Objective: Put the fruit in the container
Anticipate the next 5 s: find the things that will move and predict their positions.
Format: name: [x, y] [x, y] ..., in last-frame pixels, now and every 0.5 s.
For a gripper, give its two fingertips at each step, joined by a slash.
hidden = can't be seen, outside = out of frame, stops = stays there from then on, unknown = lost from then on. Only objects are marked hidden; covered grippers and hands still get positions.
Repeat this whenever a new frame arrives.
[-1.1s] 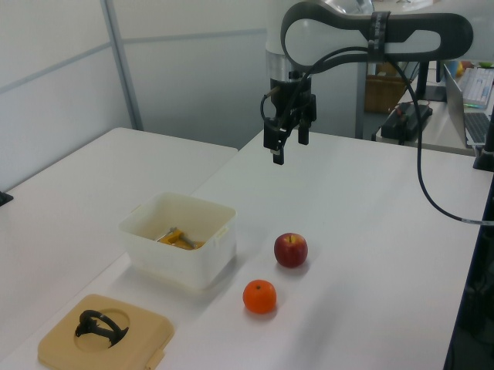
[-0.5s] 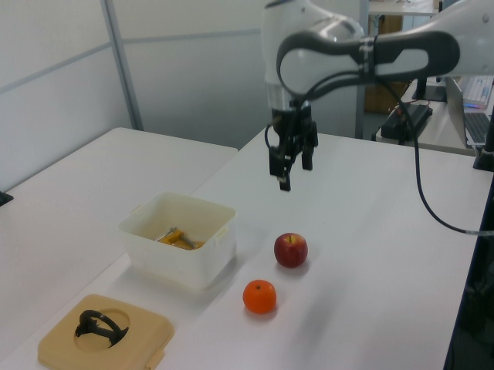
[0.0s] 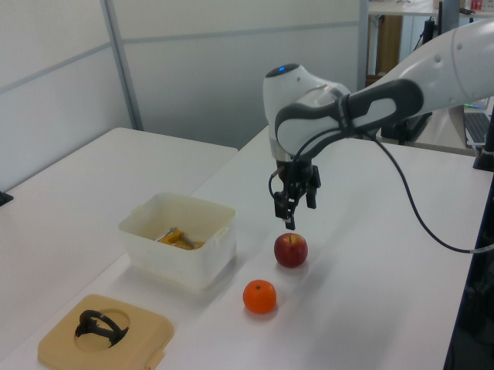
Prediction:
red apple: [291, 251] [292, 247] [296, 246] [320, 259] [322, 257] [322, 256] [301, 226] [245, 203] [211, 231] [210, 239] [210, 239]
gripper: [311, 208]/[291, 227] [310, 230]/[292, 251] [309, 235]/[290, 256] [302, 242]/[288, 257] [316, 237]/[299, 258] [327, 239]/[310, 261] [323, 234]/[308, 254] [243, 171]/[225, 187] [229, 183]/[204, 198] [257, 236]/[245, 260] [269, 279]/[262, 307]

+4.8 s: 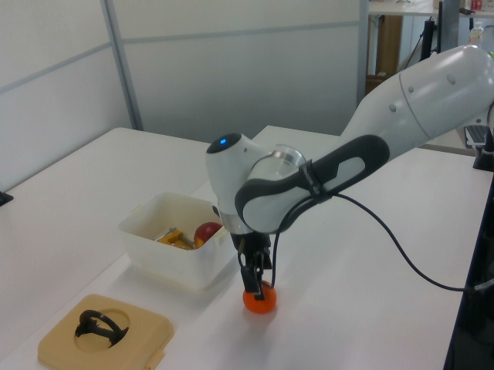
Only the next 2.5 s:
orange: [259, 297] [259, 297] [241, 237] [214, 194] [188, 250] [184, 261]
gripper: [267, 269]/[260, 297] [262, 285]/[255, 312] [245, 231]/[235, 252] [219, 182]/[199, 196] [221, 186]/[196, 201] [274, 160]/[248, 179]

